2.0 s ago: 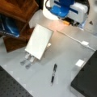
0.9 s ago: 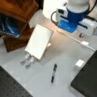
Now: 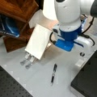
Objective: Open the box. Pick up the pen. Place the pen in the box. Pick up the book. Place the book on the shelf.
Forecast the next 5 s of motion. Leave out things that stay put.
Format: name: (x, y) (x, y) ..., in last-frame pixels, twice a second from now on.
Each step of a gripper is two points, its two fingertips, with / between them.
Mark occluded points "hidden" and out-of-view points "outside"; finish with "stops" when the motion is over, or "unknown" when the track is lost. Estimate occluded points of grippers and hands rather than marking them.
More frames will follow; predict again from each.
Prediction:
gripper: (68, 48)/(81, 55) (69, 56)/(81, 61) (69, 59)/(81, 61) (73, 64)/(84, 65) (75, 66)/(86, 65) (76, 65)/(86, 64) (79, 66)/(89, 64) (80, 65)/(90, 63) (83, 65)/(88, 64) (85, 64)/(86, 64) (85, 64)/(86, 64)

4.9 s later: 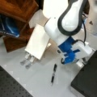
black box lid with white tab: (89, 79) (90, 77) hidden hidden hidden hidden hidden hidden hidden hidden hidden
gripper: (84, 64)/(86, 64) (86, 63)/(87, 62) (91, 59)/(93, 59) outside outside outside outside outside outside outside outside

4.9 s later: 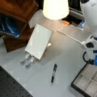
gripper: outside (93, 63)/outside (75, 59)/(94, 64) (60, 58)/(77, 61) (52, 59)/(68, 60) (48, 63)/(63, 61) (47, 68)/(61, 65) (48, 71)/(62, 68) (47, 74)/(60, 71) stops

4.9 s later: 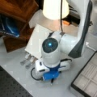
black and silver pen: (54, 74) (54, 74) (55, 74) (55, 73) (57, 65) (62, 58) (71, 57) (81, 58) (93, 65) (95, 74) (95, 77)
gripper: (47, 75)/(60, 72) (49, 74)/(58, 72) (52, 74)/(54, 73) (54, 73)/(56, 73) (55, 64)/(57, 64) (61, 58)/(63, 58) (71, 55)/(72, 56) (80, 56)/(82, 57) (92, 63)/(95, 64) outside outside

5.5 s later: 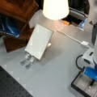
gripper: (95, 74)/outside (95, 67)/outside (88, 55)/outside (71, 46)/(86, 54) (62, 40)/(75, 48) (54, 37)/(66, 44) (50, 34)/(60, 41) (47, 32)/(56, 38) (45, 31)/(54, 36) (45, 34)/(53, 40) (44, 35)/(52, 41)

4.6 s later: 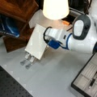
white book: (39, 42) (39, 42) (39, 42) (39, 42) (38, 41) (38, 40) (37, 38) (36, 36) (37, 35) (38, 27) (41, 18)
gripper: (45, 35)/(52, 41) (44, 35)/(51, 41) (43, 35)/(50, 40) (45, 36)/(48, 39) (46, 37)/(47, 38) (46, 37)/(47, 37) (44, 33)/(45, 33) (43, 31)/(44, 32) (44, 30)/(45, 30) (46, 25)/(47, 25) (49, 11)/(50, 11)

